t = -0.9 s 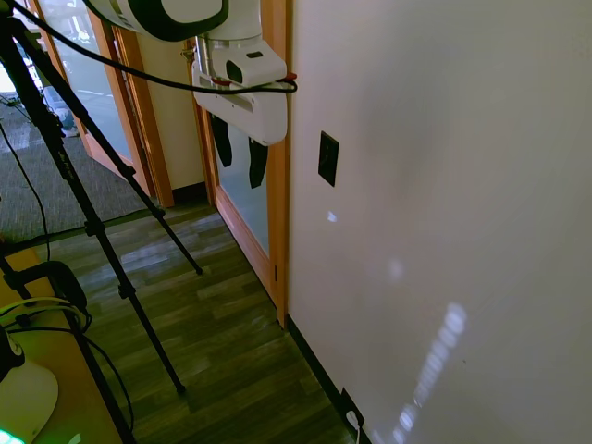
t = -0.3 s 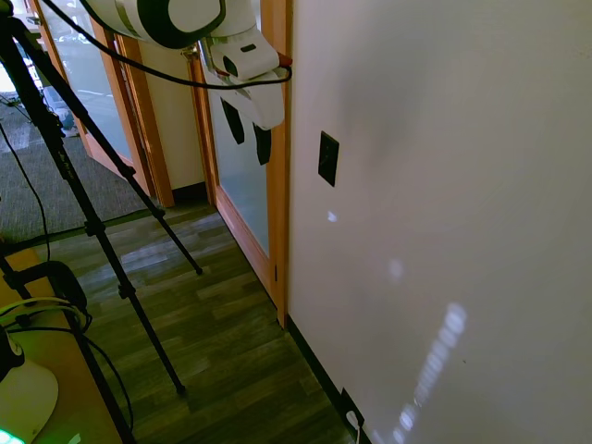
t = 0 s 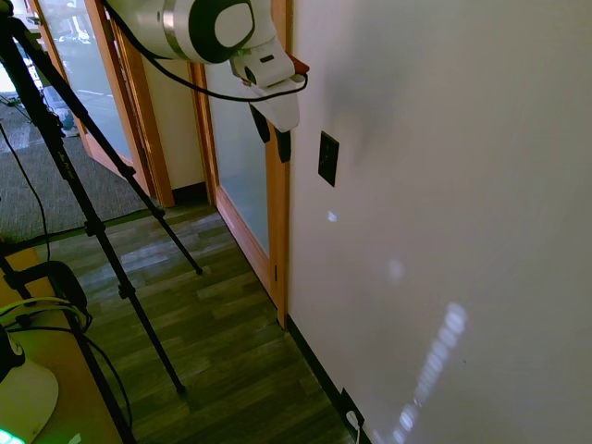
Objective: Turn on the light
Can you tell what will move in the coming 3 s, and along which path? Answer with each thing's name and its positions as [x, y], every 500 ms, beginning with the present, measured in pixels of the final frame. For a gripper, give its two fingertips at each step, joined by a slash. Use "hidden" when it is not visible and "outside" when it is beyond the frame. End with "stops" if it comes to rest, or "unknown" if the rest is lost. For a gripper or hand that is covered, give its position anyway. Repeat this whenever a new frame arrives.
robot gripper: [266, 142]/[285, 162] [293, 154]/[308, 173] [305, 159]/[319, 176] [313, 160]/[327, 173] [319, 164]/[328, 172] [323, 169]/[327, 173] [327, 163]/[330, 166]

